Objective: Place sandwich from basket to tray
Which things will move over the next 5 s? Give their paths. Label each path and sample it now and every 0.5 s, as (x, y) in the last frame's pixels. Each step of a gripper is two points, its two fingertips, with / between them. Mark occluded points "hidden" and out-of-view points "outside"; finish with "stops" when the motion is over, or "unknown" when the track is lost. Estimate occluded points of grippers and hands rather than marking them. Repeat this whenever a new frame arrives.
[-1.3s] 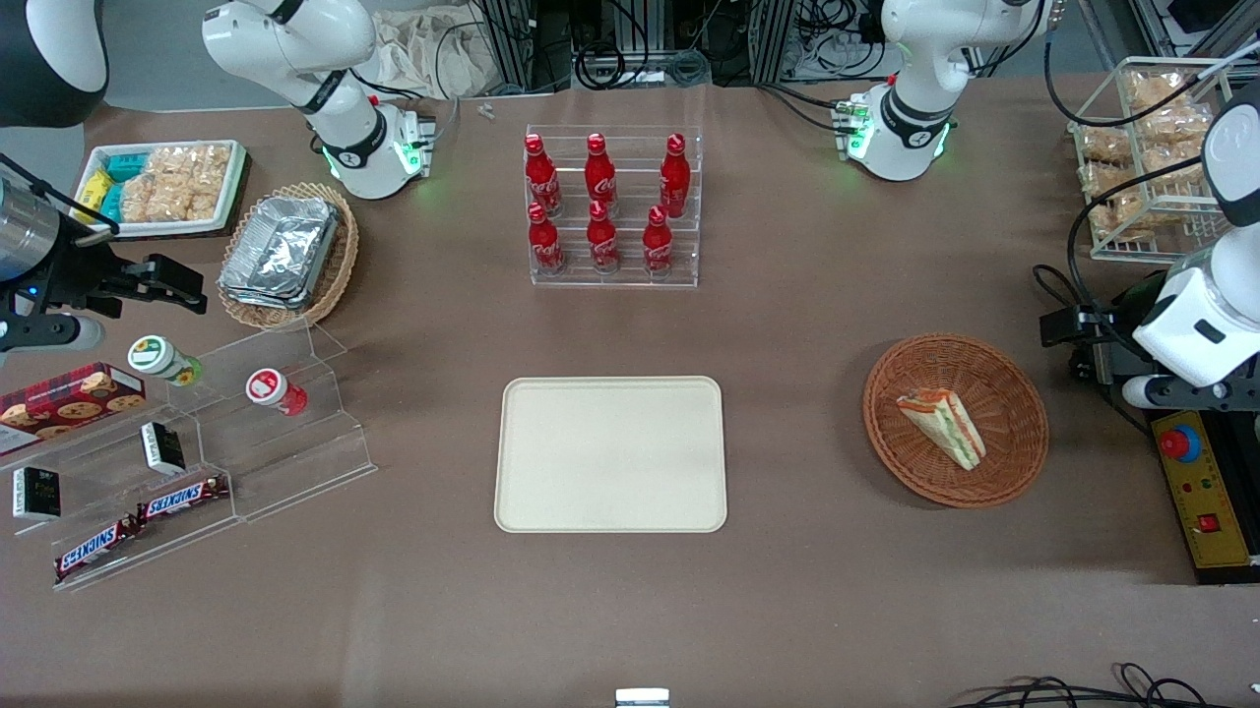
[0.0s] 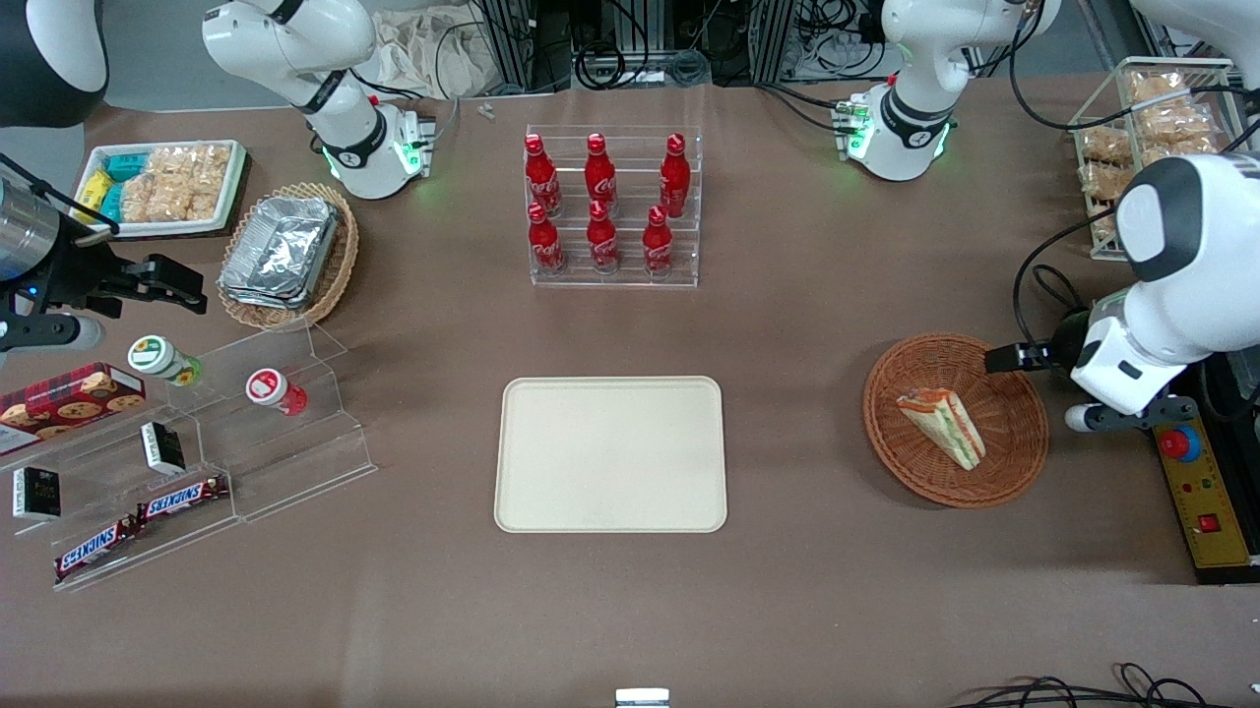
wrapped triangular sandwich: (943, 425) (943, 425) (943, 425) (943, 425) (968, 403) (972, 383) (870, 395) (761, 419) (707, 445) (697, 455) (697, 456)
gripper: (990, 376)/(1050, 369) (968, 415)/(1013, 387) (946, 434)/(983, 403) (940, 435)/(971, 408) (956, 417)/(966, 408) (1018, 383)/(1025, 377) (892, 370)/(903, 367) (745, 405)/(755, 405) (698, 434)/(707, 435) (693, 452)/(703, 453) (695, 432)/(744, 432)

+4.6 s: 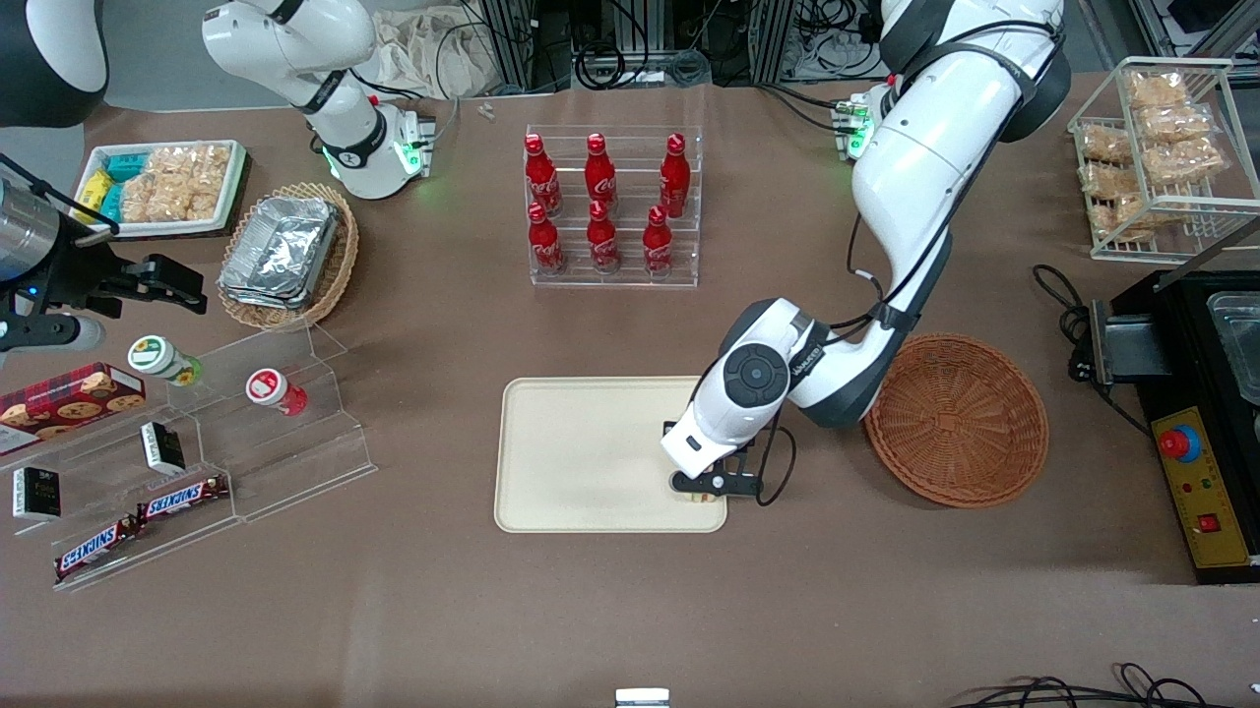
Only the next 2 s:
gripper: (688, 452)/(706, 453) (705, 425)/(764, 424) (822, 421)/(892, 411) (974, 406)/(1050, 395) (1034, 375)/(1112, 366)

